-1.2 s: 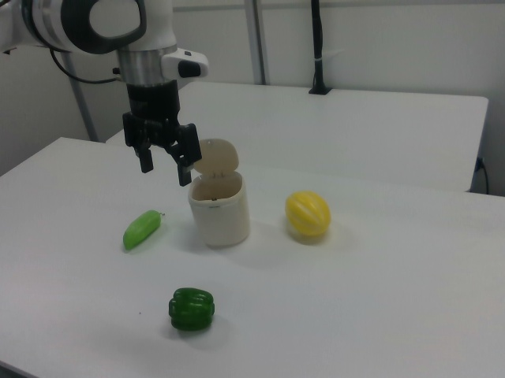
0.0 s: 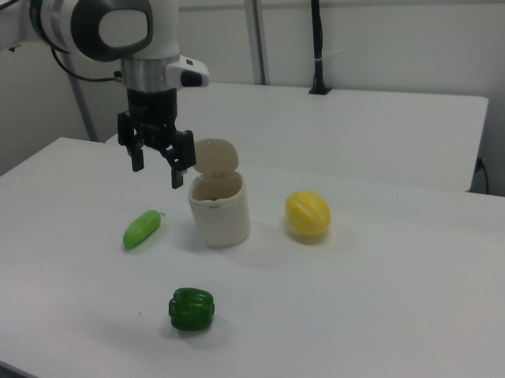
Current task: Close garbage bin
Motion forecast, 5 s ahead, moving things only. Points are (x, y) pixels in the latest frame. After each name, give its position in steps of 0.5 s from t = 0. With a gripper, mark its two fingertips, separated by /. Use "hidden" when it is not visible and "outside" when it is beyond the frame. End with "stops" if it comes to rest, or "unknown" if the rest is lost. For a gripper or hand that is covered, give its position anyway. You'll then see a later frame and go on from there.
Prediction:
cream garbage bin lid: (214, 158) (214, 158) (214, 158) (214, 158) (214, 159) (214, 167) (215, 175) (215, 179) (216, 183) stops
gripper: (177, 185)/(141, 170) (182, 166)/(159, 156) (192, 135)/(192, 135) (207, 109)/(207, 109) (218, 116)/(218, 116) (216, 138)/(216, 138) (210, 169)/(210, 169) (218, 186)/(217, 186) (222, 196)/(221, 196) (222, 189)/(222, 189) (216, 179)/(207, 176)

